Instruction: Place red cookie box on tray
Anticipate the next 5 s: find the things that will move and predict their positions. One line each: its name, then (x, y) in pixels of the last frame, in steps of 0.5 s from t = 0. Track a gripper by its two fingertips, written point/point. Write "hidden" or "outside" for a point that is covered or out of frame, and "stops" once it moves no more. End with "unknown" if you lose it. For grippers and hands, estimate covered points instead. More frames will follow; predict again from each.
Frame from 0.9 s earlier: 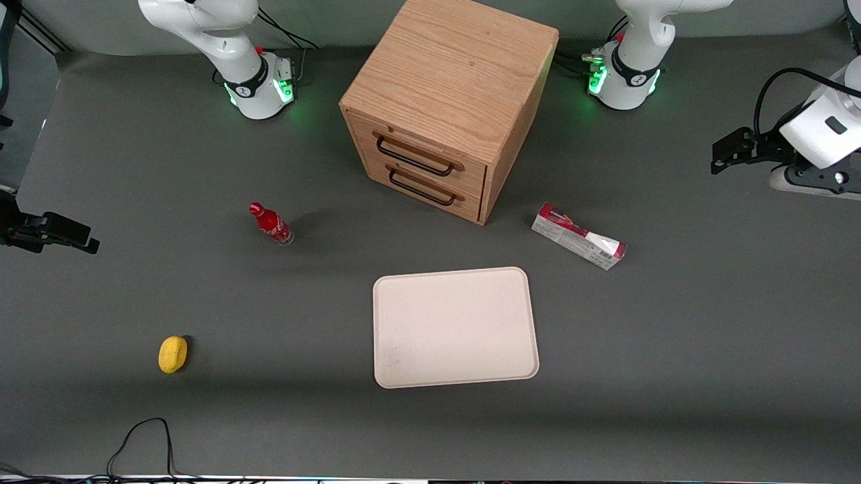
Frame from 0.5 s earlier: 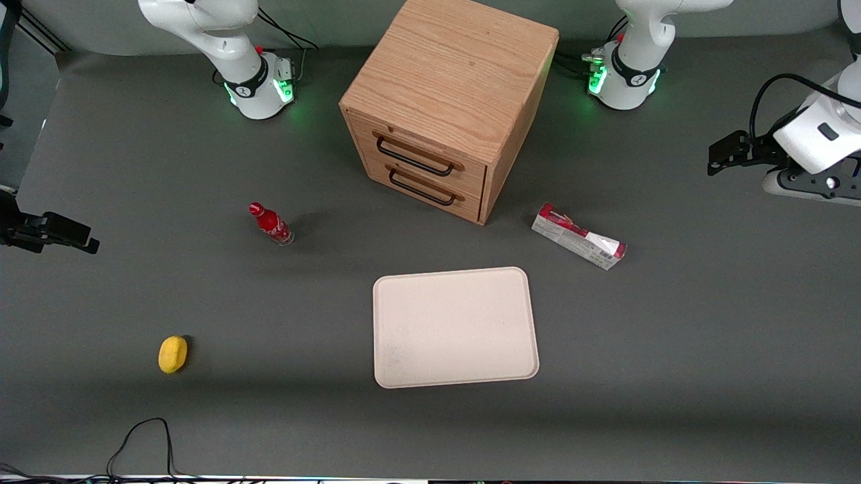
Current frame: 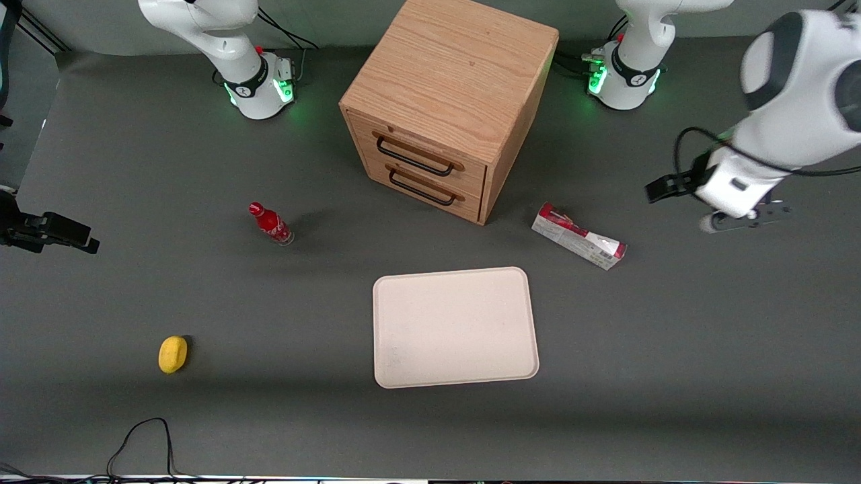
red and white cookie box: (579, 237) (579, 237) (579, 237) (586, 240) (597, 244) (607, 251) (547, 275) (518, 299) (516, 306) (513, 312) (513, 313)
gripper: (653, 198)/(698, 189) (591, 226)/(616, 197) (570, 248)/(586, 217) (572, 247)/(580, 230) (599, 237)/(600, 236) (611, 250)/(612, 249) (543, 277)/(544, 276) (512, 307)/(514, 306) (511, 311)/(512, 311) (509, 320)/(535, 317) (582, 287)/(632, 275)

